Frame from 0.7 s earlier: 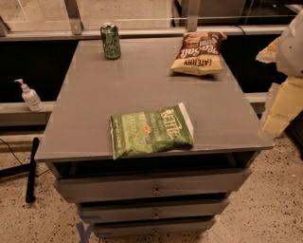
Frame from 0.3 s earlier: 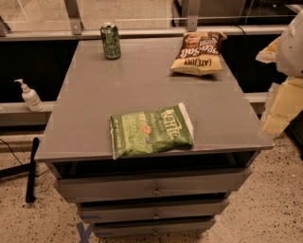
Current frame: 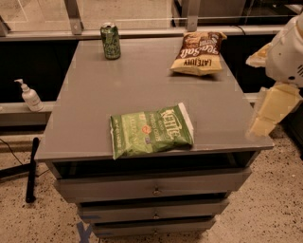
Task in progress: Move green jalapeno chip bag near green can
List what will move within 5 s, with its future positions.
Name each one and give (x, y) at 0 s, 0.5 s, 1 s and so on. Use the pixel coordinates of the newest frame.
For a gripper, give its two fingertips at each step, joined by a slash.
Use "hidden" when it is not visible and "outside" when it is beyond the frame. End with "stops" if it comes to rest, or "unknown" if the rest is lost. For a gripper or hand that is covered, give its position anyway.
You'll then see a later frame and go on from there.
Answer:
green jalapeno chip bag: (151, 131) (151, 131) (151, 131) (151, 131) (151, 131) (151, 130) (151, 129) (169, 108) (176, 98) (174, 92) (162, 84)
robot gripper: (247, 62)/(250, 138) (219, 79)/(218, 145) (199, 92)/(194, 151) (183, 104)/(174, 154) (172, 117)/(165, 146) (167, 127)/(164, 136) (168, 125)/(165, 132) (181, 97)/(178, 103) (187, 81)/(184, 87) (184, 74)/(181, 80) (169, 65)/(167, 71)

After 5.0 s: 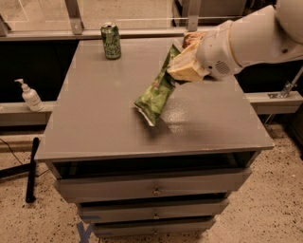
green jalapeno chip bag: (162, 84) (152, 70) (143, 58) (139, 53) (134, 49) (129, 48) (125, 51) (121, 54) (118, 56) (115, 57) (115, 57)
green soda can: (111, 41) (111, 41) (111, 41) (111, 41) (111, 41) (110, 40) (108, 38) (106, 36) stops
robot gripper: (169, 65)/(167, 71) (158, 50)/(156, 55) (148, 38)/(145, 44) (141, 35)/(139, 39) (135, 31)/(133, 35) (131, 31)/(129, 34) (129, 36)/(127, 39) (127, 41)/(125, 44) (129, 41)/(119, 55) (137, 39)/(116, 67) (155, 35)/(134, 73)

